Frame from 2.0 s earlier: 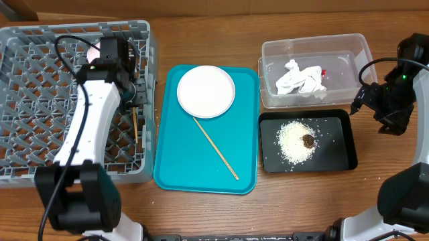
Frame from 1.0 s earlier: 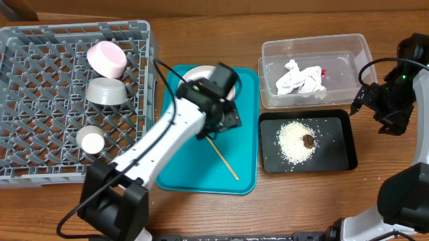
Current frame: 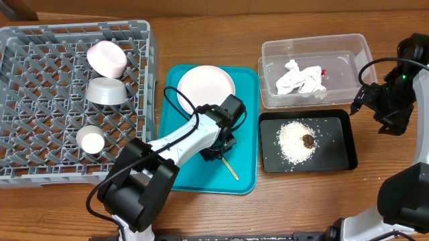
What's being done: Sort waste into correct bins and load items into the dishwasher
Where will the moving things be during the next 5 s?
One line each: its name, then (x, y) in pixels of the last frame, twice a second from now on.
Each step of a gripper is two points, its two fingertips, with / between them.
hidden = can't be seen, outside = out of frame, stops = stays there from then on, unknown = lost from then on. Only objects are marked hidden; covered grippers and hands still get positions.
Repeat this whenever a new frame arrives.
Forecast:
wooden chopstick: (216, 149) (210, 147) (190, 126) (148, 98) (143, 95) stops
white round plate: (206, 92) (206, 92) (206, 92) (206, 92) (206, 92) (206, 92) (206, 92) (206, 97) (200, 94) (190, 101) (184, 95)
robot's left gripper: (213, 153)/(219, 150) (215, 151)/(215, 151) (195, 119)/(195, 119) (140, 99)/(140, 99) (134, 107)/(147, 106) (167, 78)/(191, 81) (208, 105)/(228, 115) (212, 122)/(218, 125) (211, 119)/(217, 122) (214, 117)/(215, 117) (217, 96)/(217, 96)

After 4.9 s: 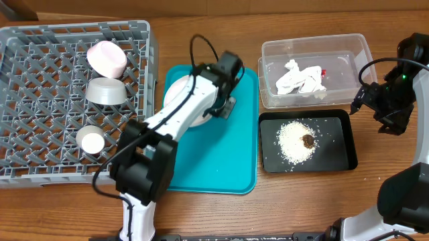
white round plate: (190, 100) (163, 71) (147, 67) (145, 76) (141, 85) (139, 88) stops
robot's left gripper: (216, 109)/(216, 109) (188, 65)/(188, 65) (162, 63)/(162, 63) (150, 76)/(165, 70) (143, 77)/(161, 70) (111, 94)/(145, 85) (106, 117)/(142, 107) (101, 130)/(141, 126) (105, 159)/(145, 156) (106, 163)/(146, 160) (106, 163)/(146, 160)
robot's right gripper: (351, 115)/(379, 131) (351, 115)/(379, 131) (351, 115)/(379, 131) (352, 112)/(379, 128) (346, 99)/(373, 116) (298, 66)/(330, 72) (315, 78)/(347, 87) (323, 106)/(359, 112) (330, 126)/(368, 132) stops

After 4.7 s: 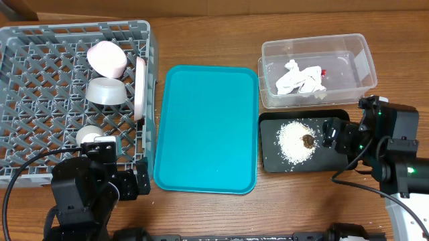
robot's left gripper: (106, 163)/(146, 160) (106, 163)/(146, 160) (106, 163)/(146, 160) (106, 163)/(146, 160) (106, 163)/(146, 160) (106, 163)/(146, 160) (106, 163)/(146, 160) (106, 163)/(146, 160) (107, 149)/(146, 147) (104, 136)/(143, 134) (107, 145)/(143, 140)
robot's right gripper: (324, 126)/(360, 132) (333, 128)/(372, 133) (333, 136)/(375, 138) (326, 127)/(365, 124) (315, 134)/(353, 129) (312, 137)/(349, 132) stops

